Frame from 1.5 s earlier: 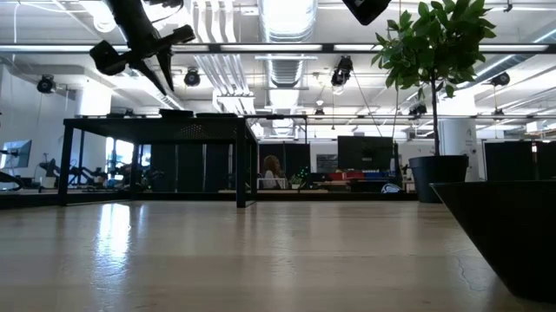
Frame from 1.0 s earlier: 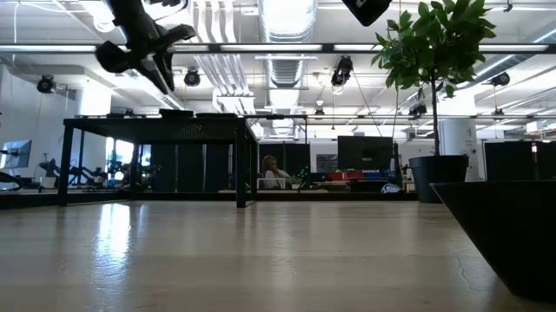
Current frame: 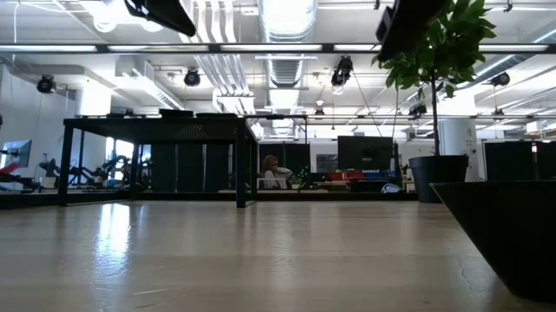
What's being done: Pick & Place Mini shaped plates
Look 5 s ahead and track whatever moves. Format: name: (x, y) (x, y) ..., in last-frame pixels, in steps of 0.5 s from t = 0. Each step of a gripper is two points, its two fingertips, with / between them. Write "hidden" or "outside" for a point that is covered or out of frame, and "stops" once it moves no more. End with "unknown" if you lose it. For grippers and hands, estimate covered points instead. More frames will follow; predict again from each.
small black angular bowl: (537, 236) (537, 236) (537, 236) (537, 236) (537, 236) (537, 236) (537, 236) (537, 236) (537, 236) (525, 233) (480, 200)
robot's left gripper: (193, 36)/(194, 34) (187, 29)/(186, 27) (184, 32)/(183, 29) (179, 9)/(176, 5) (186, 10)/(183, 7) (189, 9)/(185, 7) stops
robot's right gripper: (384, 54)/(381, 59) (430, 93)/(427, 97) (472, 34)/(460, 46) (524, 110)/(504, 118) outside/(530, 159) (523, 123)/(493, 132) (512, 129)/(508, 143) (527, 168)/(528, 176) outside outside (467, 178)/(467, 178)

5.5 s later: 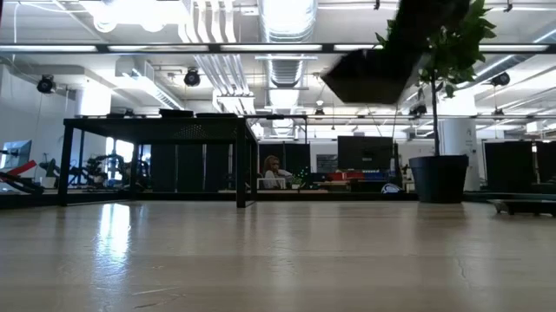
small black angular bowl: (368, 77) (334, 57) (300, 37) (298, 36) (297, 34) (294, 33) (293, 33) (288, 42) (257, 41) (222, 54) (213, 79)
robot's left gripper: outside outside (243, 6)/(246, 4) (269, 14)/(276, 11) (277, 27)/(285, 26) (279, 32)/(282, 31) (280, 32)/(280, 32) (280, 35)/(280, 35) (255, 32)/(255, 32) (219, 48)/(219, 48) (213, 75)/(213, 75)
robot's right gripper: (386, 63)/(386, 63) (348, 47)/(349, 47) (309, 23)/(310, 23) (306, 19)/(306, 19) (305, 18)/(305, 18) (304, 16)/(304, 16) (303, 15)/(303, 15) (300, 15)/(304, 14) outside outside outside

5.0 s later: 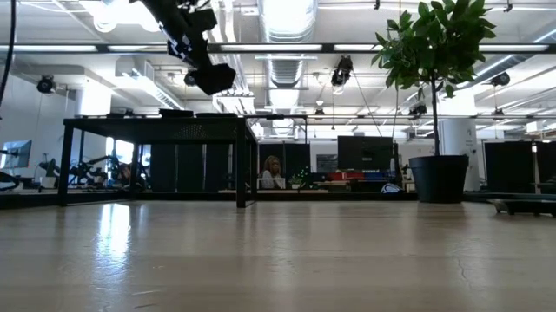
small black angular bowl: (213, 79) (215, 96) (216, 100) (217, 97) (216, 101) (215, 107) (215, 114) stops
robot's left gripper: (213, 75)/(213, 75) (217, 97)/(217, 97) (215, 100)/(215, 100) (218, 84)/(218, 84) (220, 101)/(220, 101) (218, 105)/(218, 105) (215, 102)/(215, 102) (213, 97)/(214, 97) (214, 110)/(215, 111) (211, 83)/(212, 84) (200, 35)/(199, 34)
robot's right gripper: outside outside outside outside outside outside outside outside outside outside (355, 1)/(357, 3)

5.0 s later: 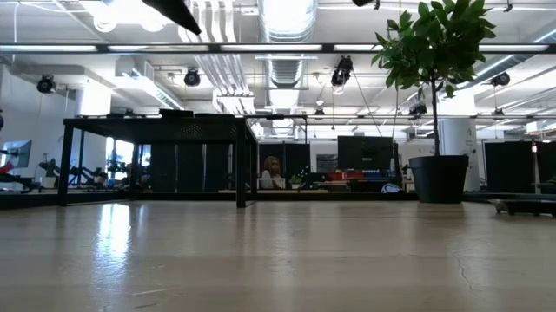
black footed mini plate: (529, 207) (529, 207) (529, 207) (529, 207) (529, 207) (529, 207) (529, 207) (529, 207) (511, 203) (480, 196) (433, 172)
robot's left gripper: (200, 35)/(199, 34) (173, 33)/(171, 32) (143, 43)/(139, 41) (137, 14)/(132, 10) (136, 25)/(131, 22) (140, 24)/(135, 23) stops
robot's right gripper: (355, 1)/(357, 3) (367, 21)/(369, 22) (379, 40)/(381, 42) (413, 67)/(420, 71) (483, 156)/(498, 156) (489, 191)/(505, 191) (484, 198)/(496, 198) (491, 202)/(503, 202) (496, 211)/(505, 211) (496, 210)/(497, 210) (428, 161)/(428, 161)

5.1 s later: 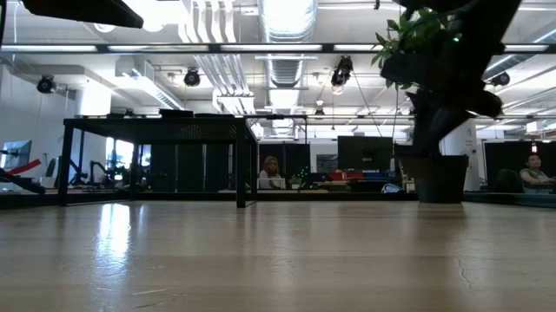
black footed mini plate: (418, 161) (355, 153) (326, 157) (319, 157) (320, 173) (326, 199) (323, 199) (323, 199) (323, 199) (329, 212) (330, 213)
robot's right gripper: (417, 155)/(417, 155) (357, 146)/(357, 146) (330, 151)/(330, 151) (319, 151)/(319, 151) (323, 162)/(323, 162) (340, 198)/(340, 198) (339, 196)/(339, 196) (338, 195)/(338, 195) (339, 196)/(339, 196) (342, 199)/(340, 197) (337, 179)/(332, 176)

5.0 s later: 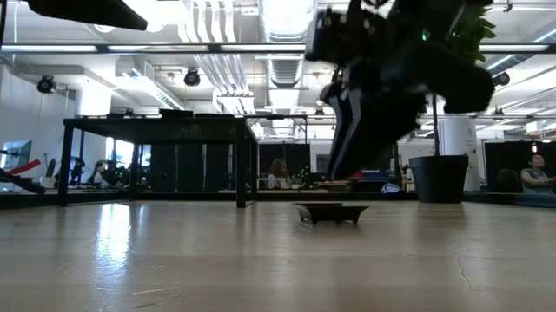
black footed mini plate: (330, 213) (330, 213) (330, 213) (330, 213) (329, 208) (328, 202) (328, 204) (332, 206) (337, 208) stops
robot's left gripper: (146, 26)/(141, 25) (192, 66)/(191, 65) (257, 126)/(256, 125) (297, 174)/(300, 173) (304, 190)/(306, 189) (308, 200)/(310, 199) (307, 202)/(310, 200) (311, 208)/(314, 205) (310, 213)/(313, 210) stops
robot's right gripper: (337, 179)/(332, 176) (349, 82)/(345, 84) (367, 44)/(361, 48) (372, 54)/(366, 58) (374, 59)/(368, 63) stops

